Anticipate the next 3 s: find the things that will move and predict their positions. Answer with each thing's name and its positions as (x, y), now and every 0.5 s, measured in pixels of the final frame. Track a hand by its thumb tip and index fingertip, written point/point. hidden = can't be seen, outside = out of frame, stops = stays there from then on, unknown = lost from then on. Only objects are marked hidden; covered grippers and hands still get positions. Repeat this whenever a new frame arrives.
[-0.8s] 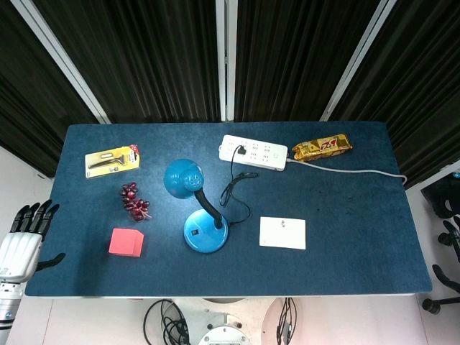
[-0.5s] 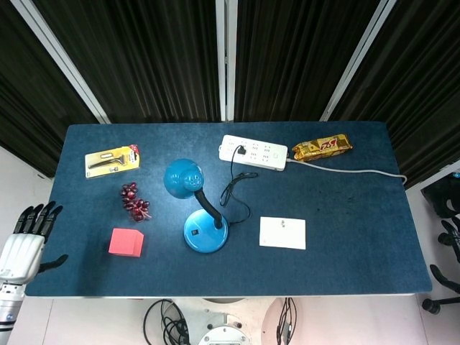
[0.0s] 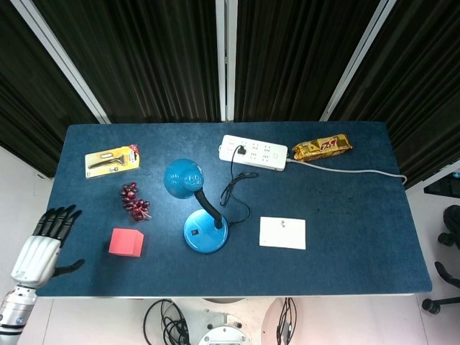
five-fingered robot hand: (83, 261)/(80, 211) (138, 269)/(150, 224) (182, 276)/(205, 234) (182, 273)/(204, 233) stops

